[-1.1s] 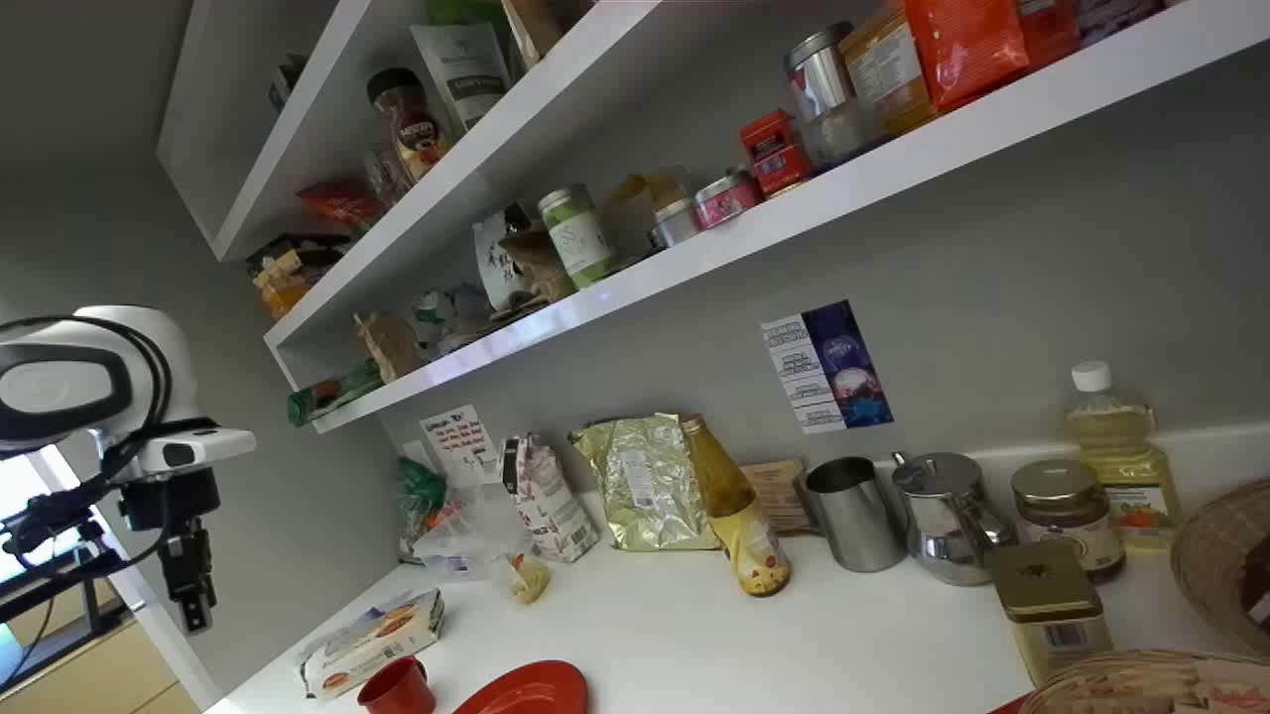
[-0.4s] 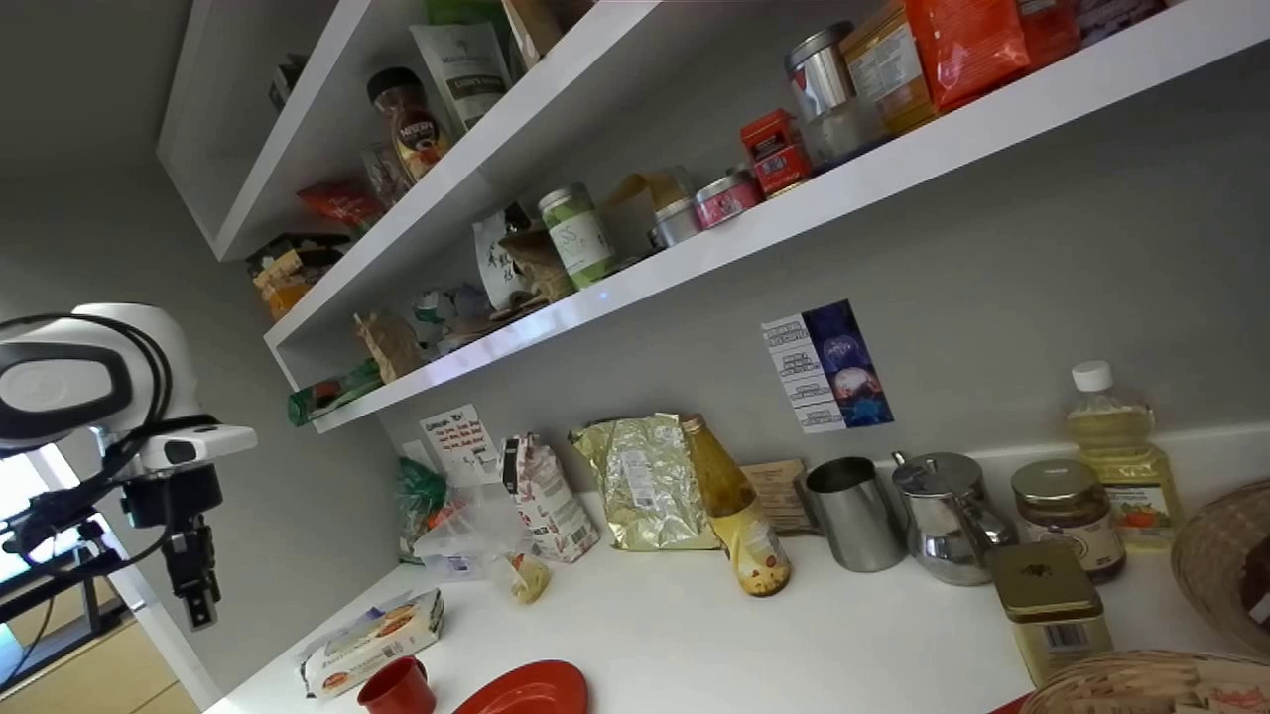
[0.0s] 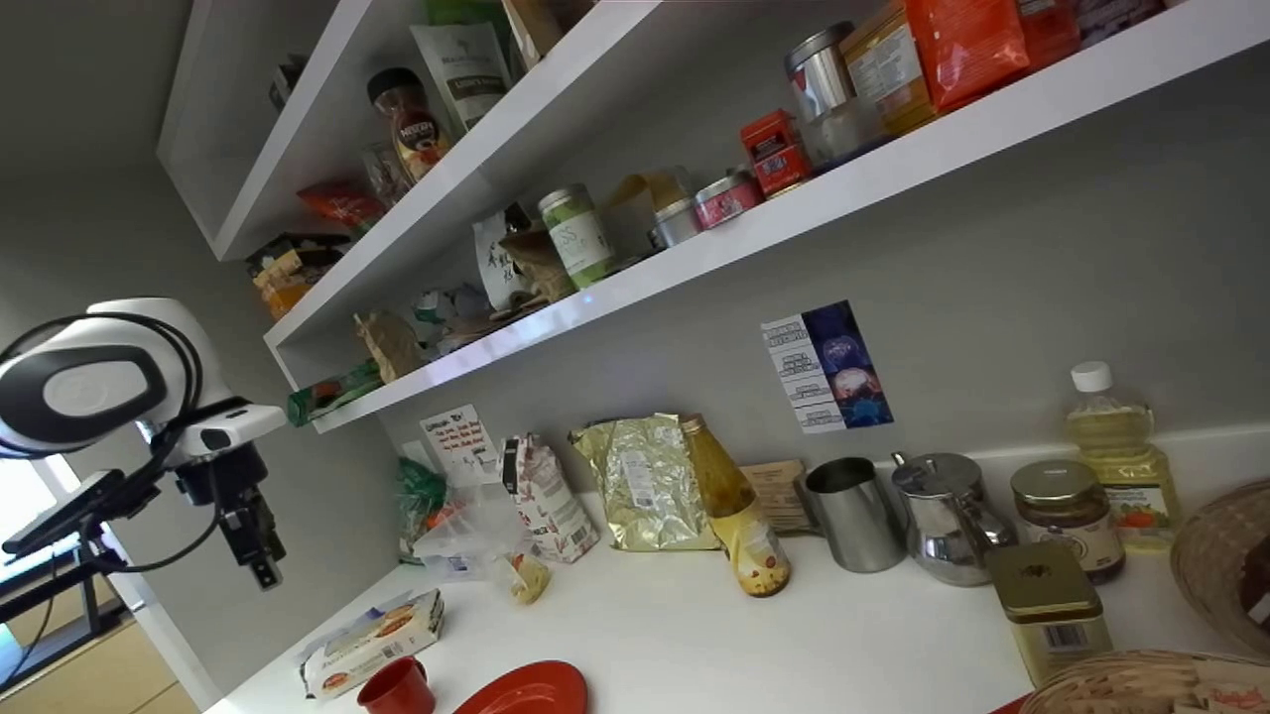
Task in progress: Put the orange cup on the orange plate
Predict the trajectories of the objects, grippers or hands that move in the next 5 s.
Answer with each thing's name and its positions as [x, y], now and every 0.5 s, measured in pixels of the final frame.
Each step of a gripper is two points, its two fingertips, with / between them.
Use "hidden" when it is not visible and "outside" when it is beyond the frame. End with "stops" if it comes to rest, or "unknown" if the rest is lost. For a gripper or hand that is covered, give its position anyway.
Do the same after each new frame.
orange cup: [399, 694] [399, 694] [399, 694] [399, 694] [399, 694] [399, 694] [399, 694] [399, 694] [402, 676] [406, 643] [426, 635]
gripper: [274, 587]/[279, 562] [320, 621]/[328, 592] [350, 661]/[360, 629] [373, 667]/[380, 637] [381, 690]/[387, 662] [389, 694]/[396, 667] [381, 709]/[388, 683] outside/[387, 712] outside [405, 666]/[405, 664] [421, 651]/[422, 649]

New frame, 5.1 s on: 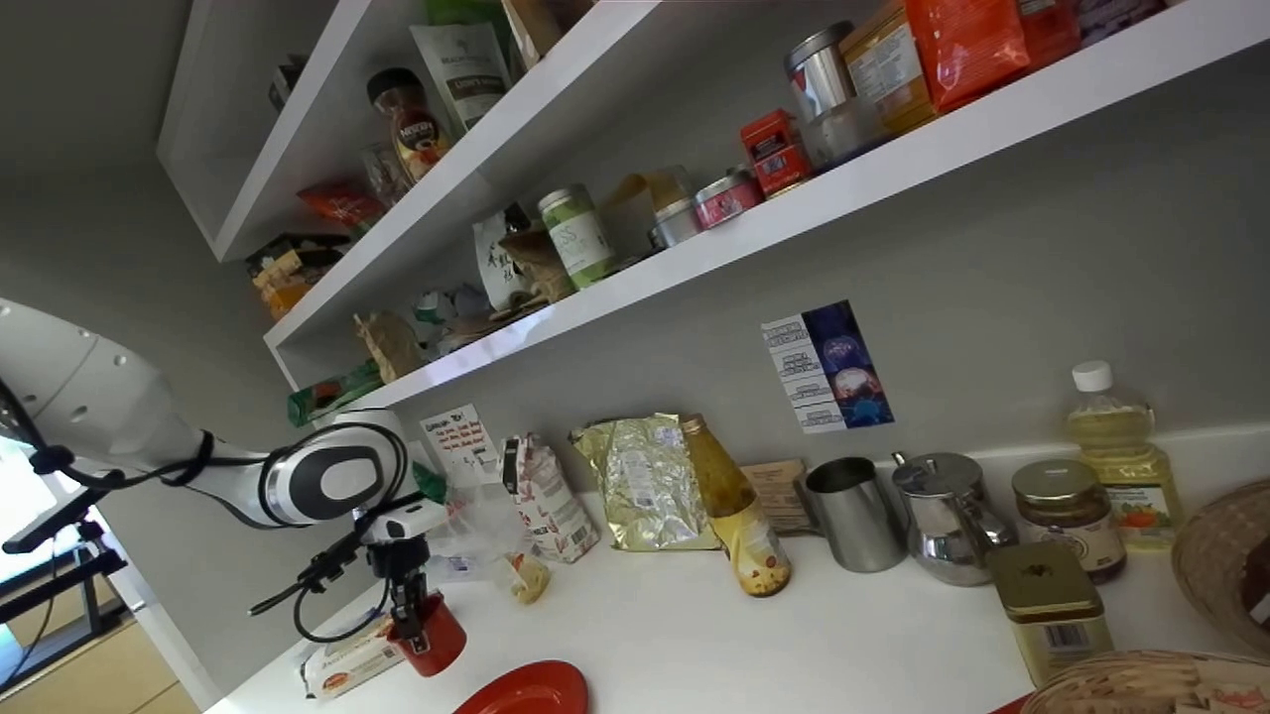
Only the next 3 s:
orange cup: [429, 635] [455, 661] [458, 687] [458, 698] [458, 707] stops
gripper: [425, 655]/[426, 653] [448, 684]/[449, 681] outside outside outside outside outside

